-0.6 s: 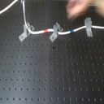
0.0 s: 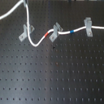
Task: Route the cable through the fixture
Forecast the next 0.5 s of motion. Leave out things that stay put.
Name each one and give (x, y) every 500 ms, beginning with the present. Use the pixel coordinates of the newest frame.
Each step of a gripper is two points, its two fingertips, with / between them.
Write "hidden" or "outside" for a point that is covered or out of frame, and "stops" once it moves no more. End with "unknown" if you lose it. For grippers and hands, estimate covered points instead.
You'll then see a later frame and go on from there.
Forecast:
robot gripper: (25, 7)/(27, 6) (26, 16)/(28, 15)

